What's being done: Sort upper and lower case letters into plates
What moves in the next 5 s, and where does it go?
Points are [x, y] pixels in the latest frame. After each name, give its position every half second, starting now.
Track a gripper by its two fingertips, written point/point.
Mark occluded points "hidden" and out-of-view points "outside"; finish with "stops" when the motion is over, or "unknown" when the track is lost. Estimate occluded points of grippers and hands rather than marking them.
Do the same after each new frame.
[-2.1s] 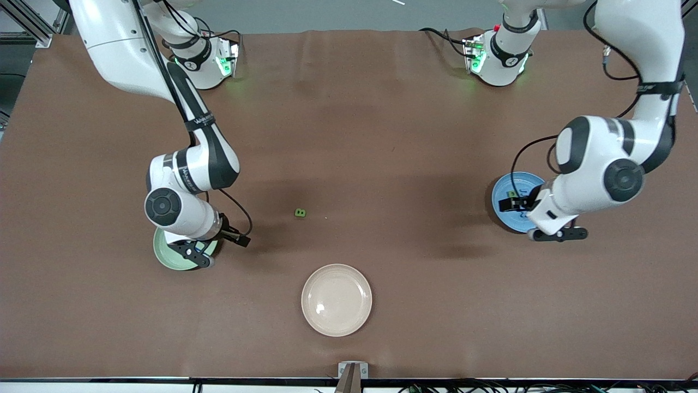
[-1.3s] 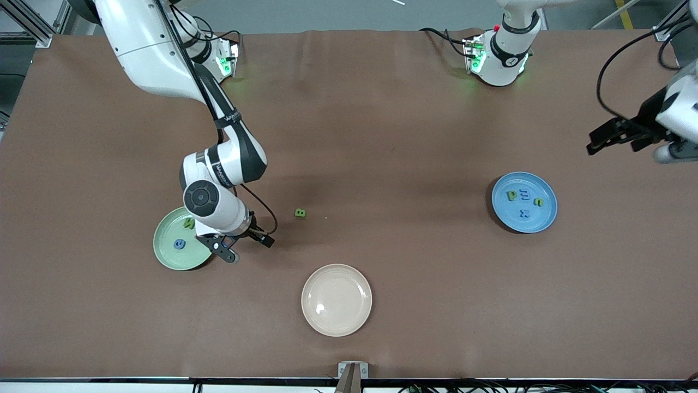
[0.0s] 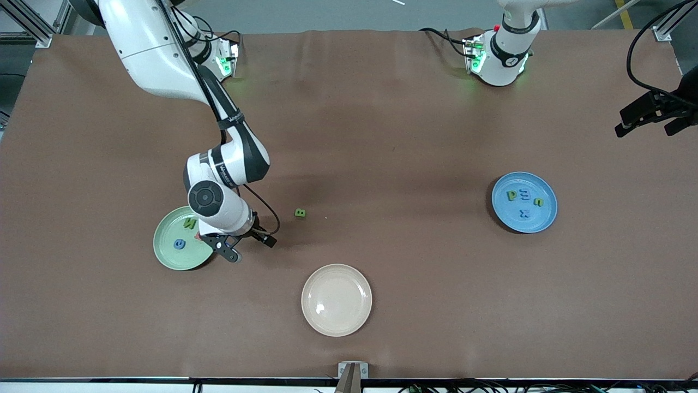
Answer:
robot's right gripper: [249, 226]/[272, 242] [251, 226]/[274, 242] [259, 223]/[281, 240] [264, 221]/[285, 238] [273, 216]/[294, 234] [290, 207]/[308, 225] [297, 201]/[309, 224] [292, 204]/[301, 227] [296, 202]/[305, 225] [300, 208]/[304, 220] [297, 209]/[301, 218]

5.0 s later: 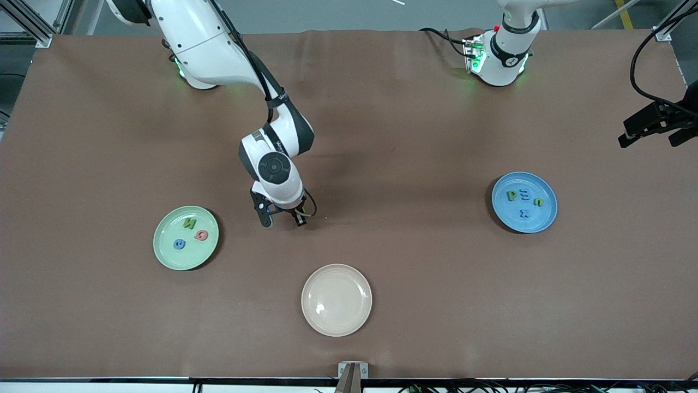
green letter B: [300, 213] hidden hidden [184, 233] [185, 235] stops
robot's right gripper: [298, 209]/[301, 218] [262, 221]/[268, 230] [206, 230]/[214, 237] [179, 238]/[187, 243] [179, 237]/[187, 242] [179, 239]/[187, 244] [172, 237]/[191, 249] [166, 238]/[188, 251] [158, 240]/[182, 251] [146, 239]/[174, 246] [109, 228]/[142, 232]

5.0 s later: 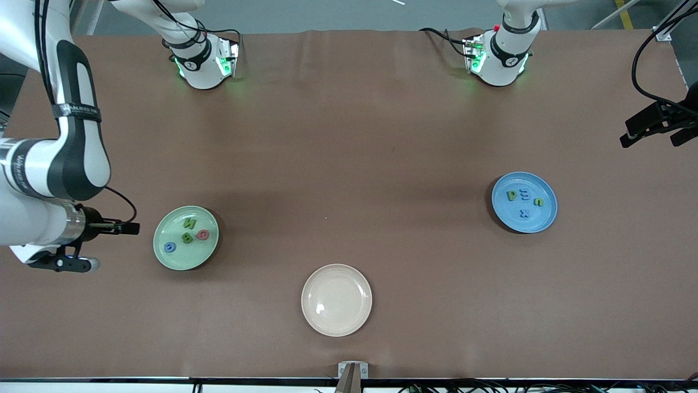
robot's right gripper: [105, 227]/[140, 231] [81, 215]/[119, 217] [63, 211]/[103, 213] [58, 210]/[100, 212] [62, 199]/[103, 201] [65, 180]/[104, 182] [57, 167]/[97, 169] [52, 157]/[93, 159] [51, 154]/[93, 155] [38, 151]/[79, 155] [33, 149]/[75, 153]

